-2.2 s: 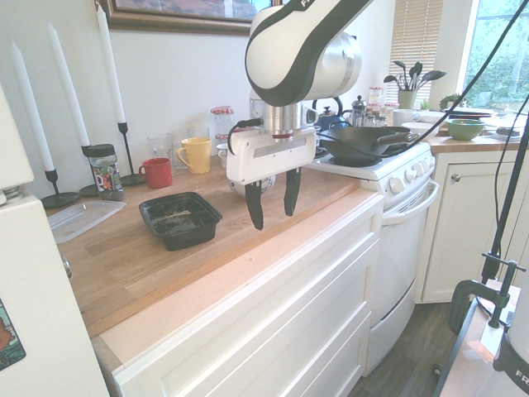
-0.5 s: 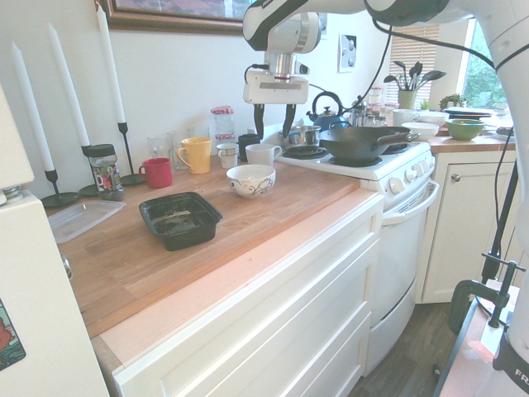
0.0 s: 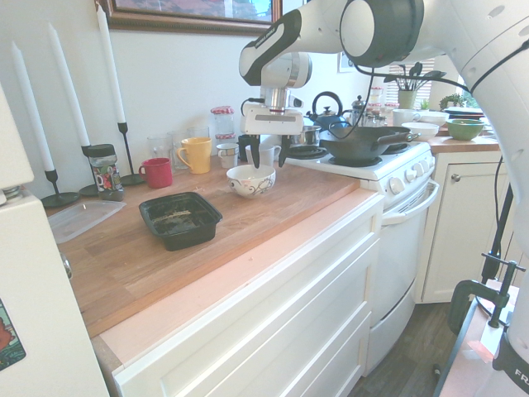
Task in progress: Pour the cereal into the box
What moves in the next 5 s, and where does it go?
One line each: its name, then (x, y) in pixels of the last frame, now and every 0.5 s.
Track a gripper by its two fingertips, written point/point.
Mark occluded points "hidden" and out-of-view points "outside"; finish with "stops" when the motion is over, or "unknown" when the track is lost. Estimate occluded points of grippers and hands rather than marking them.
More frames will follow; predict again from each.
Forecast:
white patterned bowl: (251, 180) (251, 180) (251, 180) (253, 179) (250, 179) (243, 169) (223, 152) (191, 152) (177, 164) (182, 168) (185, 172)
tan cereal pieces: hidden hidden hidden hidden hidden hidden hidden (191, 160) (177, 172) (183, 177) (187, 182)
gripper: (281, 165)/(258, 167) (285, 175)/(262, 177) (278, 182)/(260, 183) (272, 182)/(263, 182) (268, 179)/(265, 180) (264, 168)/(262, 169) (247, 138)/(245, 138) (208, 143)/(206, 144) (198, 148)/(196, 149) (202, 146)/(201, 148) (202, 145)/(201, 147)

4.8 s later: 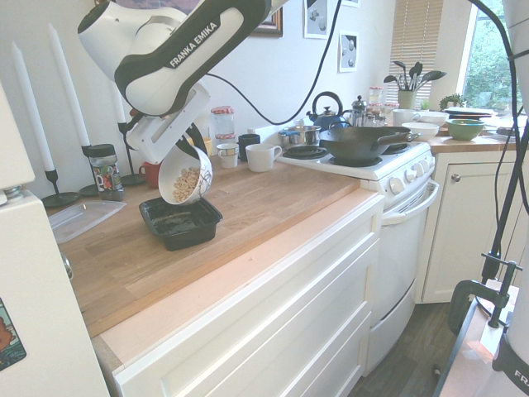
white patterned bowl: (185, 175) (185, 167) (185, 169) (182, 166) (177, 163) (172, 159) (170, 157) (185, 152) (201, 148) (215, 149) (227, 161)
tan cereal pieces: (187, 184) (187, 179) (180, 203) (178, 218) (176, 221) stops
gripper: (203, 150)/(201, 152) (195, 136)/(194, 139) (189, 137)/(188, 139) (180, 132)/(180, 135) (176, 128)/(176, 130) (168, 122)/(168, 125) (168, 121)/(167, 123) (192, 115)/(190, 117) (222, 132)/(220, 132) (246, 142)/(244, 142) (259, 155)/(257, 155)

